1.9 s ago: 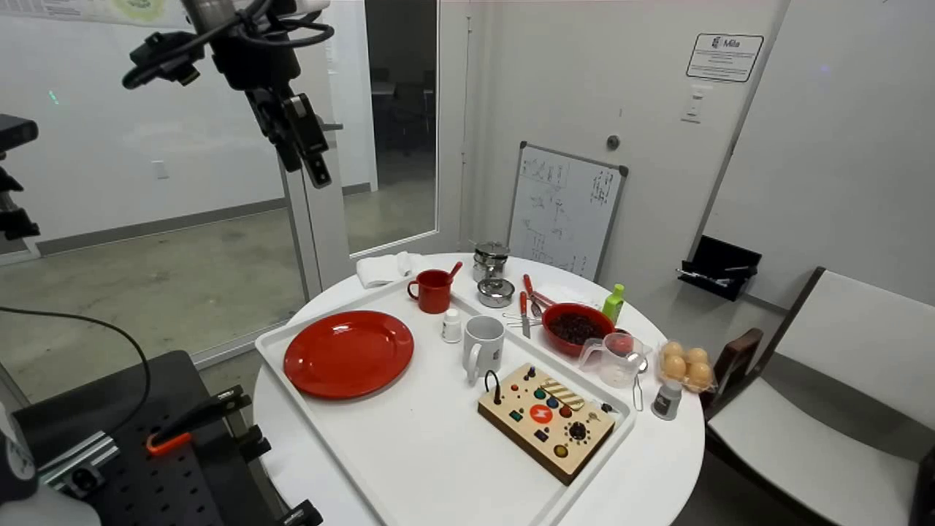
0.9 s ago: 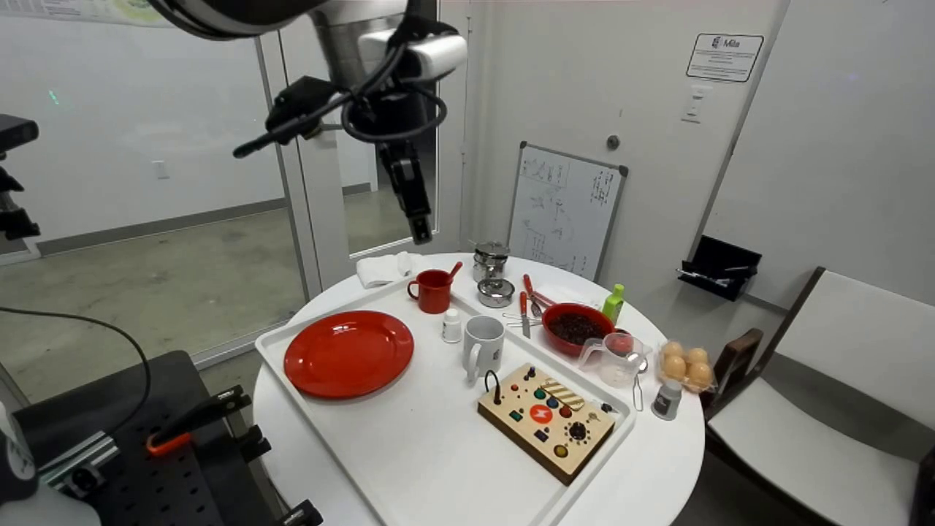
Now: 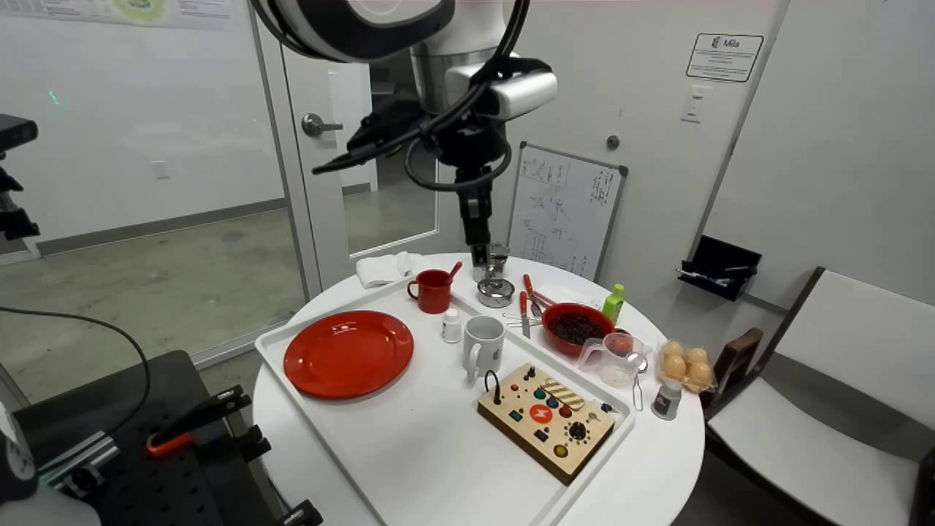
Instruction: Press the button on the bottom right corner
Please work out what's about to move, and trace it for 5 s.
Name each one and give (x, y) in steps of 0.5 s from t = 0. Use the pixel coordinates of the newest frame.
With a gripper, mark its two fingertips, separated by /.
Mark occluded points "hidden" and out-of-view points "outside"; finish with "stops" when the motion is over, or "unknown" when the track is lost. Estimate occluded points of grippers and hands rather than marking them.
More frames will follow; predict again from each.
gripper: (482, 266)/(482, 240) (515, 277)/(515, 273) (558, 306)/(559, 303) (550, 343)/(551, 341) (546, 383)/(548, 381) (544, 384)/(545, 382) (543, 397)/(544, 395) (554, 418)/(555, 416) (550, 428)/(552, 427) (552, 436)/(554, 435) (553, 445)/(555, 443)

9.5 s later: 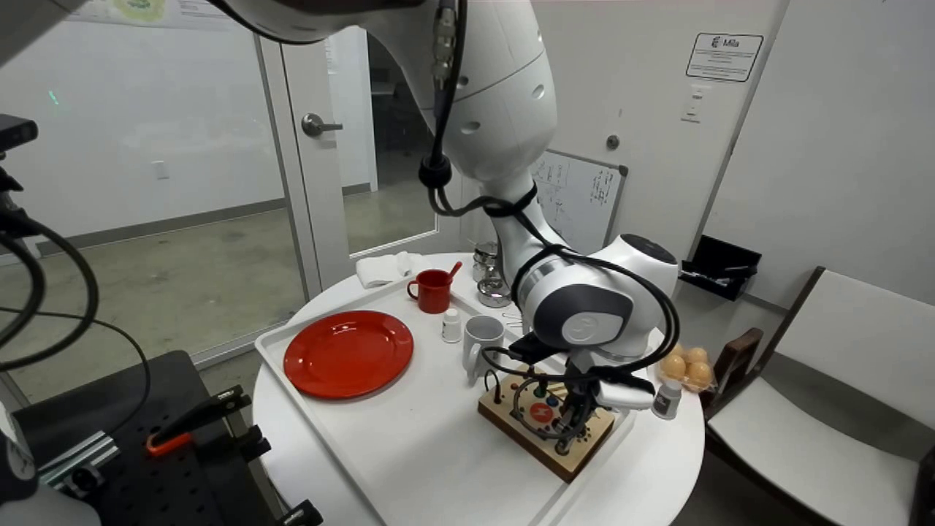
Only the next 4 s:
gripper: (562, 447)/(563, 446) (561, 448)/(563, 446) (559, 450)/(560, 448) (557, 451)/(559, 449) (557, 452)/(559, 450) (557, 452)/(559, 450) (565, 467)/(567, 465) (586, 466)/(588, 464) (613, 402)/(617, 396)

